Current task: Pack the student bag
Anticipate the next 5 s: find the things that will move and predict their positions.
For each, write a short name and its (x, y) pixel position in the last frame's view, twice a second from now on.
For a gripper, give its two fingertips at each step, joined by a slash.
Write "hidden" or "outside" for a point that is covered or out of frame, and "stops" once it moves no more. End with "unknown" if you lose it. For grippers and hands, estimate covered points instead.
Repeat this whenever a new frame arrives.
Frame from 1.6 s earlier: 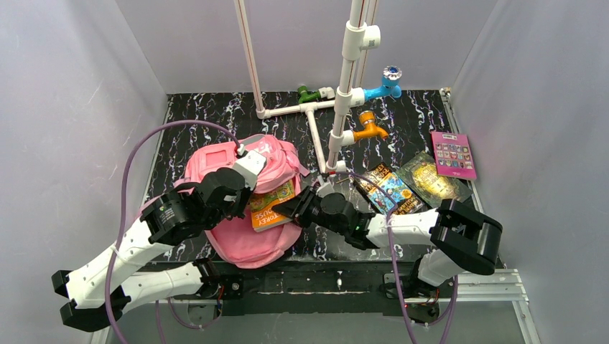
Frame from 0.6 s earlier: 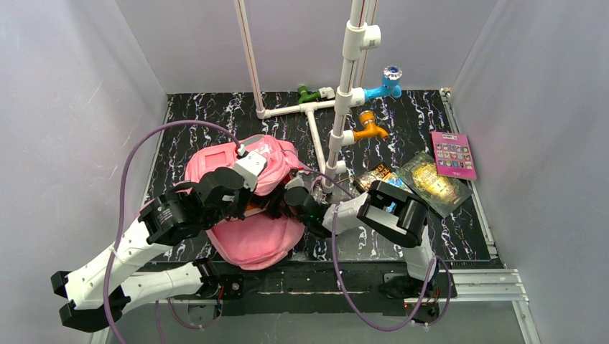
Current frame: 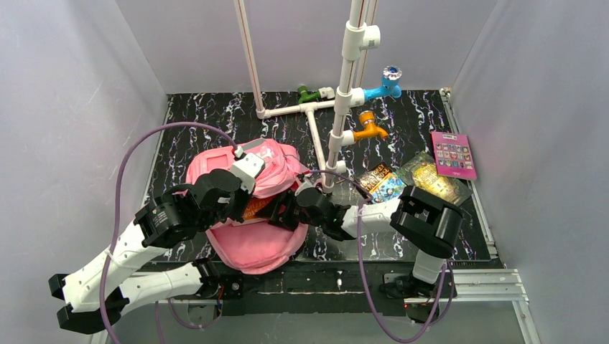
black and blue Treehouse book: (388, 194) (388, 194) (388, 194) (388, 194) (388, 194) (388, 194) (388, 194) (388, 194) (388, 195) (383, 197) (377, 200)
robot's left gripper: (249, 196)/(251, 197) (250, 197)/(252, 198) (250, 195)/(251, 197) (257, 196)/(259, 197) (256, 201)/(258, 202) (262, 210)/(264, 211) (266, 215)/(268, 216) (270, 220)/(272, 221) (271, 225)/(273, 226) (272, 226)/(274, 227) (270, 221)/(282, 228)
robot's right gripper: (257, 213)/(269, 219) (246, 205)/(249, 206) (261, 202)/(272, 204) (250, 189)/(259, 190) (286, 216)/(304, 216) (342, 213)/(367, 215) (406, 180)/(430, 193) (432, 159)/(457, 164) (411, 155)/(437, 160) (387, 176)/(406, 186) (368, 200)/(385, 210)

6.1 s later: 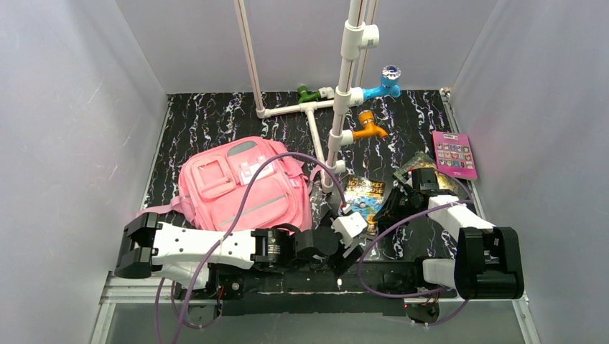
black and blue Treehouse book: (363, 204) (358, 202) (356, 204) (354, 203) (350, 205) (346, 207) (348, 209) (342, 218) (325, 232) (315, 240) (314, 244)
robot's left gripper: (341, 233)/(357, 256) (340, 226)/(351, 253) (335, 226)/(346, 253) (318, 224)/(335, 253) (310, 222)/(329, 249) (335, 222)/(344, 253) (346, 217)/(353, 236) (345, 220)/(347, 223) (322, 216)/(324, 221) (293, 223)/(294, 228) (294, 228)/(295, 233)
robot's right gripper: (374, 218)/(377, 220) (370, 214)/(370, 214) (369, 213)/(374, 217) (369, 196)/(387, 206) (373, 202)/(373, 202) (366, 202)/(366, 202) (363, 204)/(363, 204) (368, 194)/(384, 201) (364, 178)/(386, 185) (340, 185)/(348, 201) (324, 202)/(335, 215)

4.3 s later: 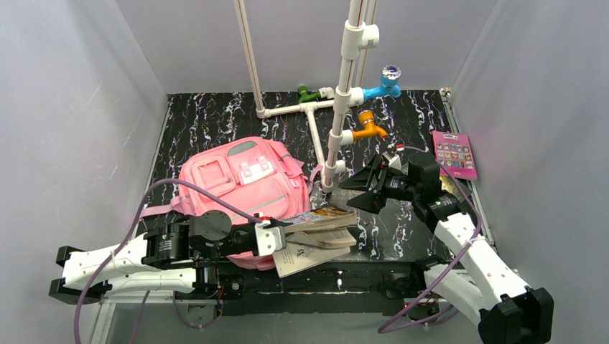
pink backpack: (246, 198) (246, 198) (246, 198) (246, 198) (246, 198) (246, 198) (246, 199) (246, 203) (246, 207) (247, 209) (251, 211)
black and blue Treehouse book: (315, 239) (315, 242) (313, 247) (312, 246) (320, 244) (337, 243) (343, 250) (331, 245) (319, 240) (299, 237) (277, 221)
robot's left gripper: (293, 224)/(294, 230) (294, 228)/(295, 233) (291, 233)/(292, 239) (285, 224)/(287, 264) (255, 206)/(275, 237) (266, 215)/(286, 241) (272, 224)/(286, 244) (277, 230)/(279, 232) (265, 205)/(267, 207) (268, 196)/(271, 198) (269, 199)/(271, 201)
robot's right gripper: (340, 185)/(347, 201) (322, 206)/(332, 218) (316, 225)/(320, 233) (318, 226)/(319, 228) (326, 227)/(328, 229) (353, 228)/(356, 229) (351, 236)/(355, 237) (349, 235)/(352, 236) (333, 228)/(336, 230) (301, 220)/(303, 223) (290, 199)/(291, 202)

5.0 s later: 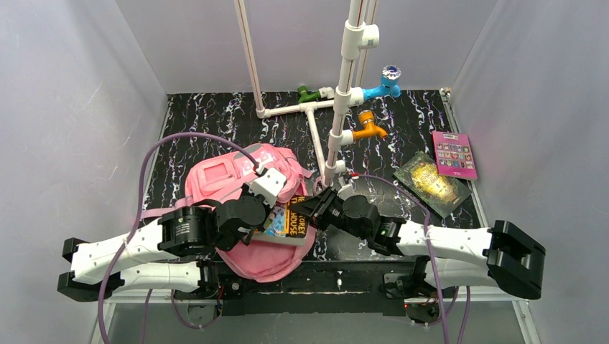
pink backpack: (251, 211) (254, 215) (253, 214) (247, 211) (243, 208) (237, 208) (229, 205) (242, 203) (251, 202) (254, 200) (257, 198)
black and blue Treehouse book: (278, 221) (263, 211) (255, 218) hidden hidden hidden hidden hidden hidden hidden hidden
robot's left gripper: (270, 198)/(272, 200) (271, 202)/(273, 204) (267, 201)/(270, 203) (264, 201)/(267, 203) (263, 204)/(266, 205) (250, 212)/(253, 213) (231, 209)/(234, 210) (272, 190)/(275, 190) (288, 178)/(290, 179) (286, 170)/(288, 170) (281, 168)/(283, 168)
robot's right gripper: (290, 206)/(291, 208) (286, 196)/(288, 198) (260, 234)/(271, 232) (242, 221)/(244, 220) (262, 225)/(275, 220) (295, 231)/(312, 222) (285, 217)/(299, 210) (297, 230)/(312, 221) (279, 261)/(291, 246) (263, 252)/(277, 233) (282, 267)/(293, 246)

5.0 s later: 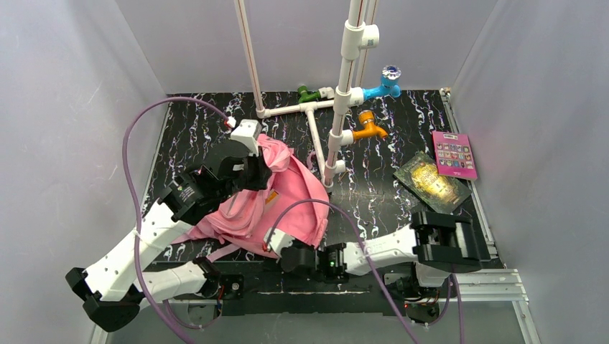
pink backpack: (257, 198) (249, 188) (243, 179) (240, 169) (248, 159) (253, 163) (250, 163) (250, 163) (250, 163) (252, 163) (256, 165)
robot's left gripper: (267, 170)/(270, 171) (237, 165)/(268, 169) (198, 203)/(230, 201) (208, 210)/(240, 203) (205, 195)/(238, 191) (194, 180)/(227, 170) (192, 189)/(226, 180) (192, 190)/(226, 183) (194, 193)/(228, 187) (191, 195)/(226, 189) (196, 202)/(226, 188)
robot's right gripper: (288, 246)/(288, 246) (274, 230)/(274, 230) (268, 221)/(268, 221) (274, 193)/(274, 193) (274, 200)/(288, 189) (233, 236)/(248, 225) (221, 216)/(233, 211) (222, 212)/(234, 206) (222, 208)/(231, 203) (232, 207)/(232, 207) (242, 215)/(242, 215)

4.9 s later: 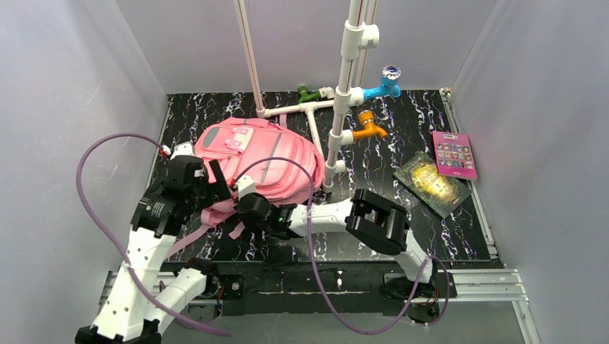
pink backpack: (256, 164) (256, 166) (256, 165) (255, 167) (253, 168) (251, 169) (249, 171) (247, 174) (245, 177) (243, 181) (240, 185)
robot's left gripper: (194, 199)/(226, 188) (203, 210)/(228, 193) (207, 200)/(215, 193) (200, 188)/(208, 180) (238, 218)/(242, 210) (246, 225)/(251, 211) (221, 211)/(223, 210) (212, 218)/(225, 205) (228, 206)/(243, 206) (240, 206)/(254, 227) (249, 214)/(256, 229)
robot's right gripper: (242, 211)/(242, 211) (244, 217)/(244, 217) (258, 219)/(258, 219) (282, 220)/(282, 220) (267, 228)/(267, 228) (261, 230)/(261, 230) (261, 233)/(261, 233) (271, 232)/(271, 232) (264, 237)/(264, 237) (262, 230)/(262, 230) (261, 231)/(261, 231)

